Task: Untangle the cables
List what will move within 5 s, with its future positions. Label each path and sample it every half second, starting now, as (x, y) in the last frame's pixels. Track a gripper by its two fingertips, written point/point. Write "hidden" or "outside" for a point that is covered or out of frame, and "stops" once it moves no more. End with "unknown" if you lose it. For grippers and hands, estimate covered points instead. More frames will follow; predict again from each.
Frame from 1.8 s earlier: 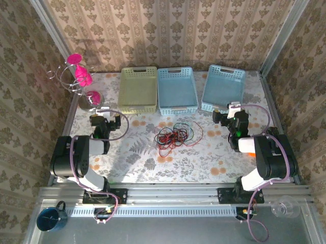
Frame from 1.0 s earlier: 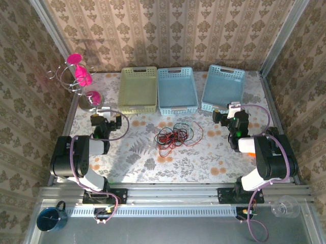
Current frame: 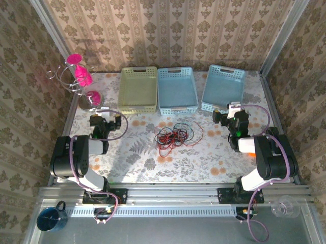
red cable: (172, 139) (172, 139) (172, 139) (172, 139) (172, 139) (171, 138) (172, 138) (175, 137) (179, 134) (177, 134) (176, 137)
red cable: (168, 142) (168, 142) (168, 142) (168, 142) (168, 142) (168, 141) (170, 142) (174, 141) (178, 137) (176, 136) (176, 140)
robot's left gripper: (99, 115)/(116, 115) (97, 93)/(118, 93) (110, 134)/(123, 129) (125, 150)/(134, 143) (129, 152)/(139, 145) (128, 149)/(138, 142) (130, 147)/(140, 140) (130, 147)/(140, 140) (131, 147)/(141, 140) (132, 147)/(143, 141) (142, 137)/(154, 131)
robot's right gripper: (218, 110)/(235, 109) (212, 91)/(233, 88) (217, 115)/(228, 117) (192, 134)/(198, 133) (189, 129)/(192, 129) (187, 119)/(187, 119) (179, 115)/(179, 115) (194, 119)/(197, 118) (203, 132)/(210, 132) (177, 134)/(182, 132) (179, 129)/(180, 129)

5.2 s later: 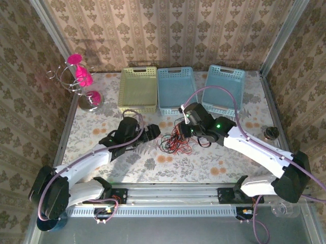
red cable: (177, 138) (172, 129) (165, 125) (167, 128) (170, 131) (170, 130) (170, 127) (166, 125) (169, 134) (171, 137) (173, 138)
red cable: (176, 143) (171, 132) (164, 126) (166, 130) (169, 134) (169, 134) (168, 130) (161, 127) (167, 136) stops
red cable: (186, 139) (183, 134) (179, 131) (179, 134) (182, 138) (184, 139) (184, 138) (180, 138) (184, 149) (185, 151) (185, 151)
black cable: (173, 139) (168, 127) (162, 121) (166, 124) (170, 127) (170, 127) (169, 124) (167, 124) (169, 132) (172, 135) (173, 135)
green cable: (173, 141) (172, 130) (169, 127) (174, 129) (179, 133) (181, 136) (179, 133) (172, 130) (176, 142) (178, 145) (179, 145)
robot's left gripper: (146, 135)/(159, 130) (157, 140)/(169, 138) (138, 135)/(151, 131) (135, 139)/(148, 135) (137, 140)/(150, 136) (137, 142)/(150, 138) (141, 143)/(154, 139) (141, 142)/(153, 137) (140, 142)/(153, 137) (149, 134)/(163, 131) (152, 136)/(166, 134)
robot's right gripper: (181, 127)/(181, 126) (177, 119)/(178, 119) (169, 111)/(170, 111) (187, 158)/(191, 156) (185, 126)/(189, 126) (181, 123)/(183, 123) (180, 117)/(180, 117) (170, 108)/(170, 108) (185, 145)/(186, 144) (189, 133)/(196, 133) (192, 152)/(201, 153)

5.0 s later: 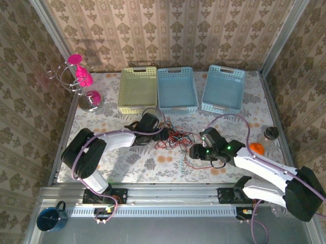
red cable: (173, 138) (175, 138) (187, 136) (183, 135) (179, 133) (176, 137) (172, 143) (169, 148) stops
red cable: (168, 138) (169, 138) (183, 139) (180, 141) (176, 142) (173, 146) (169, 150) (165, 154) stops
red cable: (185, 151) (186, 151) (201, 148) (192, 141) (183, 134) (180, 135) (179, 138) (178, 141) (179, 141) (180, 141) (181, 139)
black cable: (173, 135) (174, 135) (185, 136) (183, 136) (180, 135) (177, 137) (174, 141) (171, 144) stops
green cable: (179, 145) (179, 144) (191, 142) (188, 138) (184, 134) (181, 137) (177, 141) (174, 145) stops
robot's left gripper: (152, 136)/(166, 134) (152, 136)/(165, 134) (151, 136)/(163, 133) (142, 141)/(155, 137) (123, 143)/(137, 136) (123, 145)/(136, 138) (126, 146)/(138, 139) (151, 142)/(164, 140) (154, 144)/(161, 142) (153, 143)/(154, 143) (136, 141)/(146, 138)
robot's right gripper: (192, 152)/(201, 153) (189, 148)/(189, 148) (188, 117)/(189, 117) (182, 94)/(182, 94) (182, 108)/(183, 107) (145, 128)/(147, 127) (164, 123)/(169, 122) (178, 127)/(188, 130) (180, 127)/(181, 128) (181, 125)/(184, 126) (165, 145)/(172, 140)

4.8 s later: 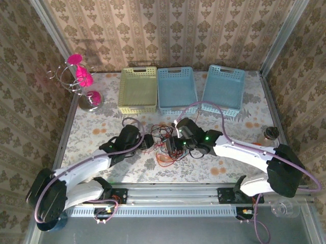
red cable: (169, 148) (169, 148) (169, 148) (169, 148) (169, 148) (167, 146) (166, 144) (166, 142) (168, 139) (172, 136) (176, 134)
red cable: (164, 154) (164, 154) (164, 154) (164, 154) (164, 154) (163, 152) (162, 150) (162, 148) (163, 147) (165, 146) (168, 145)
red cable: (181, 139) (181, 139) (181, 139) (181, 139) (181, 139) (180, 140) (180, 141) (182, 142) (184, 143) (187, 144) (190, 145)
robot's left gripper: (144, 141)/(152, 139) (132, 143)/(143, 139) (133, 144)/(143, 140) (134, 145)/(145, 141) (134, 146)/(145, 142) (134, 146)/(145, 142) (136, 146)/(147, 142) (138, 144)/(149, 140) (141, 145)/(153, 143) (157, 144)/(171, 145) (168, 143)/(169, 143)
robot's right gripper: (168, 143)/(175, 141) (163, 149)/(168, 143) (169, 144)/(169, 143) (166, 146)/(169, 140) (166, 145)/(166, 144) (166, 135)/(166, 135) (165, 113)/(165, 112) (166, 112)/(167, 112) (171, 115)/(171, 115) (176, 121)/(177, 120) (181, 113)/(182, 113)

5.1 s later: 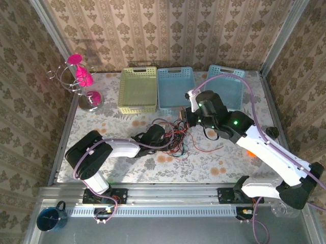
red cable: (178, 132) (186, 111) (208, 88) (236, 74) (213, 77) (215, 70) (222, 83) (228, 90) (233, 91) stops
red cable: (168, 145) (167, 145) (165, 145) (163, 146) (161, 146) stops
black cable: (175, 140) (173, 138) (171, 138) (169, 137) stops
green cable: (175, 146) (173, 145) (171, 144) (169, 143) stops
robot's left gripper: (169, 143)/(169, 143) (164, 144)/(165, 144) (161, 144)/(161, 144) (159, 144)/(160, 144) (149, 138)/(164, 138) (132, 138)/(147, 140) (131, 141)/(147, 142) (134, 141)/(150, 141) (137, 141)/(152, 141) (137, 143)/(152, 142) (143, 150)/(154, 148)
robot's right gripper: (183, 111)/(183, 111) (203, 82)/(204, 82) (232, 61)/(233, 61) (265, 34)/(266, 34) (236, 39)/(237, 39) (230, 29)/(231, 29) (232, 50)/(232, 50) (225, 78)/(225, 78) (218, 85)/(227, 87) (195, 118)/(205, 116) (171, 138)/(177, 135)

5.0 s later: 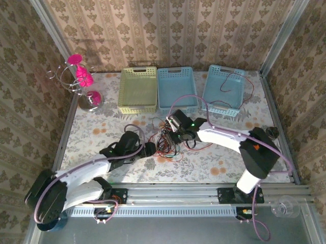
red cable: (159, 146) (159, 145) (156, 142) (154, 130) (150, 102) (155, 95) (161, 111) (162, 124) (161, 128) (190, 85) (212, 53)
robot's left gripper: (143, 150)/(154, 148) (152, 143)/(152, 143) (151, 134)/(151, 134) (138, 121)/(139, 121) (139, 83)/(139, 83) (136, 51)/(136, 51) (149, 89)/(149, 89) (156, 102)/(156, 102) (152, 108)/(153, 108) (130, 125)/(143, 126) (128, 141)/(140, 138)
robot's right gripper: (171, 138)/(177, 135) (175, 132)/(175, 131) (168, 141)/(171, 140) (184, 137)/(185, 137) (187, 135)/(188, 135) (187, 132)/(191, 131) (174, 119)/(185, 109) (159, 126)/(169, 110) (160, 114)/(160, 114) (184, 69)/(185, 69) (232, 23)/(233, 23)

